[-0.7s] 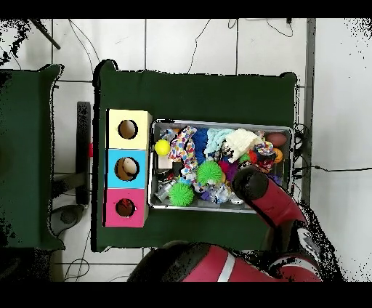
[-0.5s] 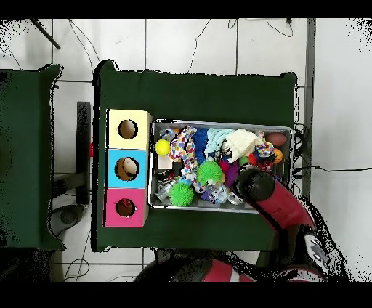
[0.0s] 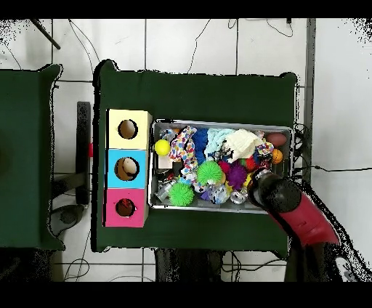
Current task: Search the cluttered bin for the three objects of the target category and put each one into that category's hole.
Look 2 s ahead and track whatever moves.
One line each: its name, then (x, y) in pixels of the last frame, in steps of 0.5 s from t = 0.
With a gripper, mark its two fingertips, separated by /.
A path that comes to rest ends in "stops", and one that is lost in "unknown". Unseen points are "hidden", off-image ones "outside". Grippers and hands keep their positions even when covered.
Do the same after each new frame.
gripper: (265, 179)/(265, 179) (259, 184)/(259, 184) (242, 182)/(242, 182) (227, 182)/(227, 182) (224, 178)/(224, 178)

